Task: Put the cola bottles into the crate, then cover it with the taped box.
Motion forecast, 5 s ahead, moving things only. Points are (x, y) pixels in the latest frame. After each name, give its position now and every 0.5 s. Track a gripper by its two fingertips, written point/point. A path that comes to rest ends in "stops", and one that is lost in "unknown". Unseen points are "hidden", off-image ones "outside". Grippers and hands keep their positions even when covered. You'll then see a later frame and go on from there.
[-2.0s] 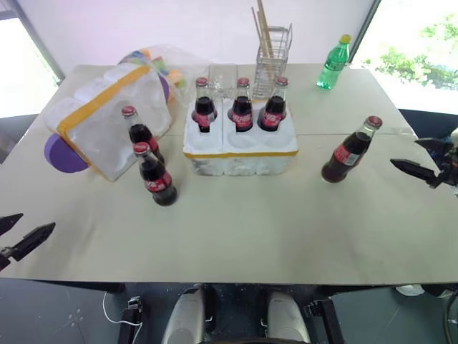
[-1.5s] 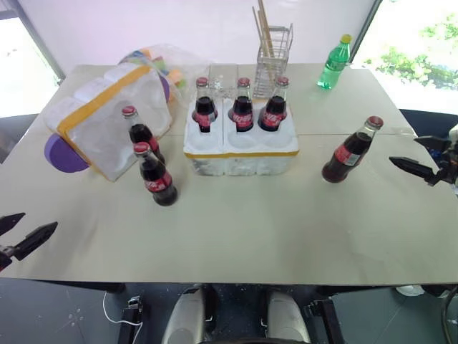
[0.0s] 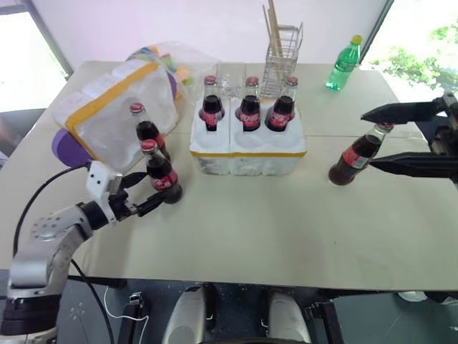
glass cola bottle: (163, 175) (169, 174) (185, 148) (251, 105) (263, 120) (255, 130) stops
glass cola bottle: (151, 136) (152, 135) (155, 133) (155, 133) (158, 133) (155, 134) (156, 134) (156, 134) (155, 114) (152, 82) (206, 85)
left gripper: (148, 173)/(170, 192) (163, 169)/(185, 187) (192, 141)/(211, 166) (255, 102)/(276, 115) (261, 122)/(280, 133) (233, 125)/(255, 144) (190, 129)/(214, 145) (146, 133)/(173, 147) (148, 110)/(171, 122) (155, 76)/(177, 85) (208, 80)/(230, 90)
right gripper: (360, 118)/(368, 163) (346, 127)/(350, 169) (333, 135)/(333, 176) (329, 141)/(323, 176) (325, 142)/(315, 176) (317, 143)/(306, 176) (316, 139)/(306, 172) (316, 134)/(305, 168) (315, 135)/(304, 168) (315, 138)/(303, 169) (318, 140)/(305, 171)

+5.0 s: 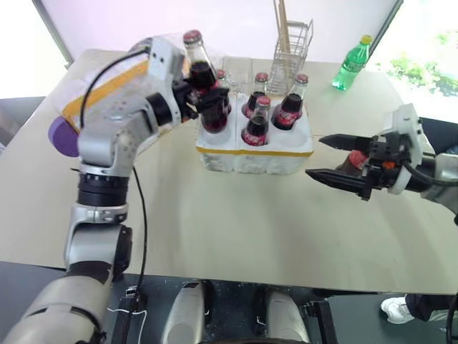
glass cola bottle: (257, 128) (254, 127) (257, 128) (255, 128) (254, 128) (253, 128) (252, 128) (249, 127) (246, 126) stops
glass cola bottle: (206, 85) (209, 102) (218, 119) (216, 127) (215, 126) (213, 127) (212, 127) (208, 126) (205, 126) stops
glass cola bottle: (364, 154) (361, 154) (365, 156) (362, 156) (360, 156) (360, 155) (354, 148) (318, 124) (286, 107) (284, 116) (281, 124)
white foam box with yellow tape: (115, 109) (113, 108) (119, 108) (119, 110) (119, 112) (116, 113) (114, 113) (110, 113) (106, 113) stops
left gripper: (208, 80)/(230, 90) (210, 98)/(232, 107) (218, 122)/(238, 130) (214, 133)/(231, 151) (212, 153)/(220, 188) (218, 152)/(229, 185) (218, 149)/(230, 182) (217, 148)/(230, 180) (214, 148)/(228, 178) (195, 142)/(212, 174) (177, 137)/(195, 169)
right gripper: (318, 140)/(305, 171) (319, 138)/(303, 168) (315, 136)/(297, 165) (325, 149)/(303, 173) (360, 168)/(332, 183) (371, 161)/(343, 168) (357, 145)/(331, 149) (319, 124)/(294, 132) (287, 109)/(263, 120) (292, 101)/(269, 119) (298, 94)/(276, 117)

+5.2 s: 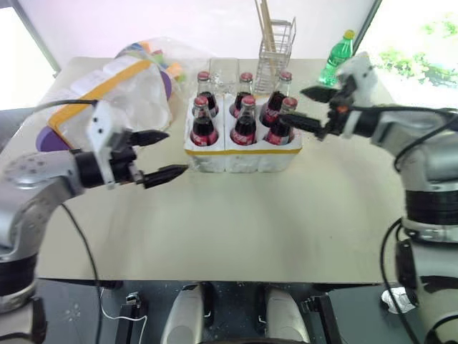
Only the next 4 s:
white foam box with yellow tape: (105, 114) (101, 114) (101, 114) (102, 112) (94, 85) (127, 29) (223, 46) (248, 87) (247, 98)
left gripper: (170, 135)/(189, 167) (58, 137)/(83, 162) (25, 137)/(47, 151) (52, 137)/(68, 153) (47, 117)/(59, 126) (50, 43)/(65, 54) (132, 42)/(141, 54) (168, 71)/(173, 80) (165, 83)/(172, 88)
right gripper: (300, 91)/(278, 117) (315, 81)/(303, 119) (304, 83)/(298, 128) (301, 88)/(293, 133) (302, 97)/(294, 139) (309, 105)/(298, 143) (324, 99)/(308, 133) (327, 105)/(310, 138) (330, 118)/(314, 150)

